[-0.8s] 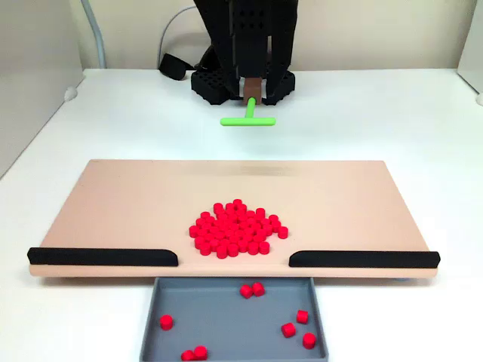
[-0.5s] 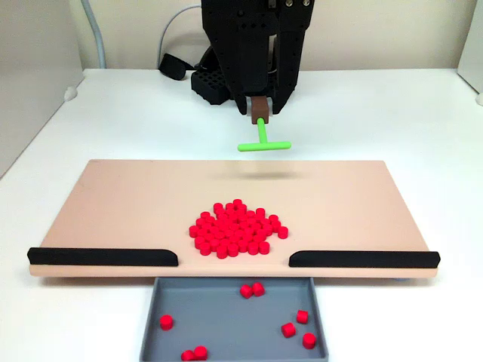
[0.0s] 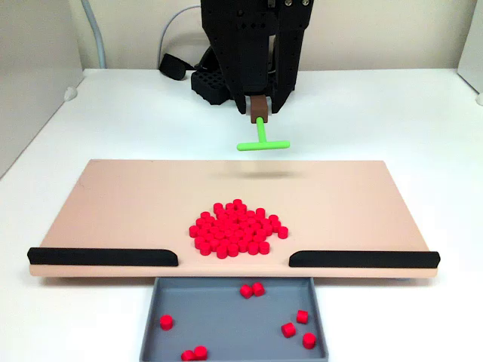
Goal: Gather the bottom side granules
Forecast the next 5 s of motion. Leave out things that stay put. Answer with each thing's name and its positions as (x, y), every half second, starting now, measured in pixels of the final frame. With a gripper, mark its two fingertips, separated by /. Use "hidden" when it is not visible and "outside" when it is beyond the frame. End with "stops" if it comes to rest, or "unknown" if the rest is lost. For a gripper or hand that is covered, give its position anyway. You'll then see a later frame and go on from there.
green T-shaped scraper with brown handle: (261, 124) (260, 124) (259, 126) (256, 128) (251, 131) (242, 145) (234, 165) (234, 170) (235, 177) (235, 187) (234, 191)
black robot gripper: (243, 112)/(275, 112) (242, 112)/(273, 112) (241, 113)/(272, 113) (238, 115)/(270, 114) (233, 119)/(265, 119) (226, 133)/(258, 133) (219, 154)/(250, 154) (219, 159)/(250, 159) (219, 165)/(250, 165) (218, 175)/(250, 175) (218, 179)/(250, 179)

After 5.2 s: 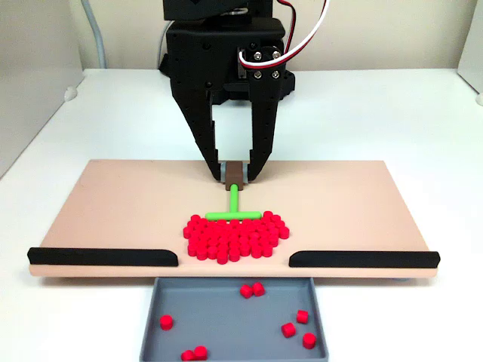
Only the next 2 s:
green T-shaped scraper with brown handle: (234, 192) (246, 118) (259, 99) stops
black robot gripper: (218, 179)/(251, 179) (229, 107)/(263, 107) (241, 88)/(275, 88) stops

